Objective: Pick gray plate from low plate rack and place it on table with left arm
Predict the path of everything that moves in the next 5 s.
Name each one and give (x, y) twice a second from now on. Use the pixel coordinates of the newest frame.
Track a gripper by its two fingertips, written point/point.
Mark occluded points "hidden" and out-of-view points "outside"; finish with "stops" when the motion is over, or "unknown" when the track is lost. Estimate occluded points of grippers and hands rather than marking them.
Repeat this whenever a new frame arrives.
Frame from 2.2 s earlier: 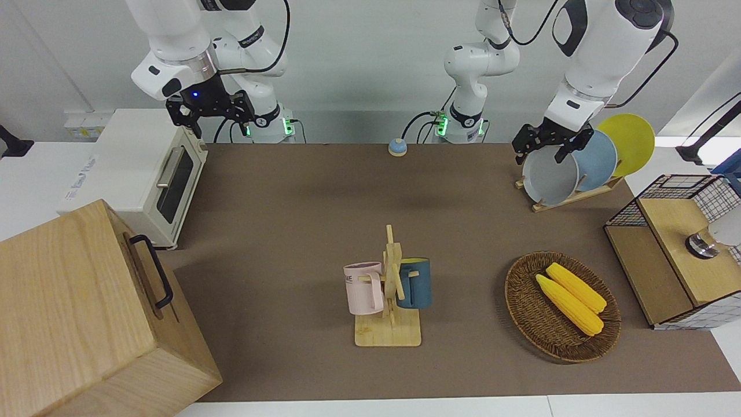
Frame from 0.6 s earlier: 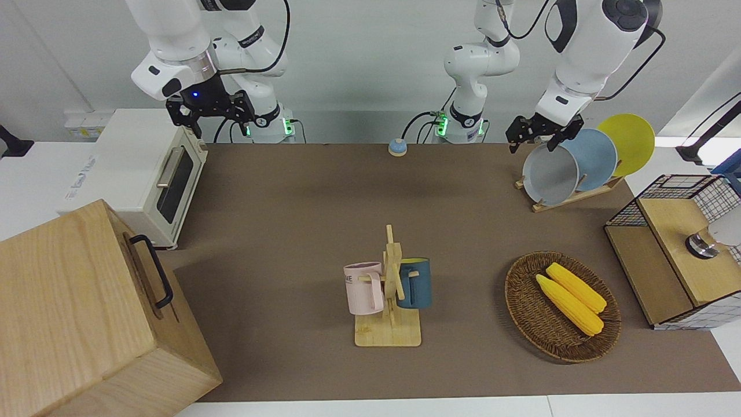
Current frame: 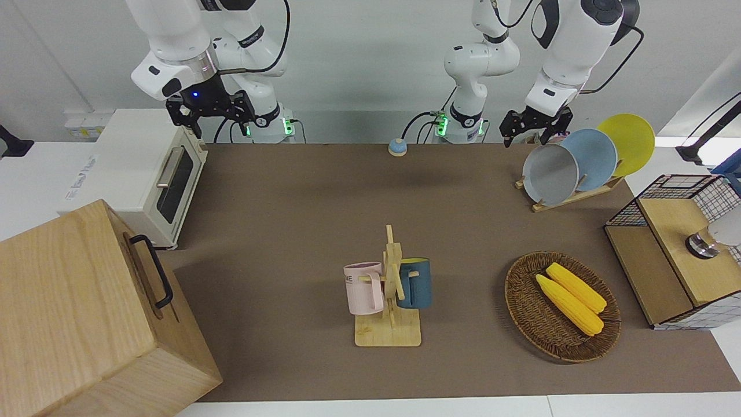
gray plate: (550, 175) (550, 175) (550, 175) (550, 175) (550, 175) (550, 175) (550, 175) (552, 173) (561, 162) (550, 157) (526, 156)
right gripper: (507, 147)/(542, 144) (531, 142)/(564, 139) (550, 142)/(583, 139) (561, 150)/(594, 144) (560, 160)/(591, 152) (561, 163)/(589, 152) (564, 166)/(582, 158) (570, 166)/(574, 162) (579, 155)/(582, 151) (568, 152)/(571, 148) (545, 154)/(547, 149)

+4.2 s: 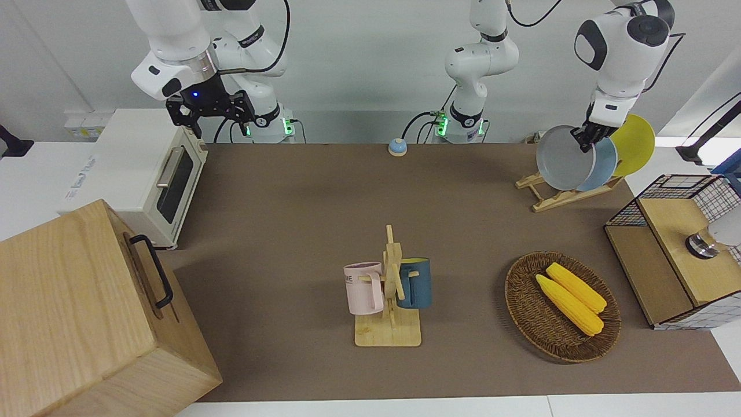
gray plate: (565, 158) (540, 157) (516, 156) (499, 159) (488, 165) (479, 172) (478, 179) (475, 182) (472, 186) (469, 189) (468, 192)
right gripper: (582, 151)/(586, 147) (559, 153)/(562, 149) (536, 154)/(538, 150) (520, 161)/(521, 156) (508, 171)/(509, 166) (498, 179)/(499, 174) (495, 186)/(496, 181) (492, 189)/(493, 184) (493, 193)/(491, 187) (495, 197)/(489, 189) (504, 193)/(493, 185)

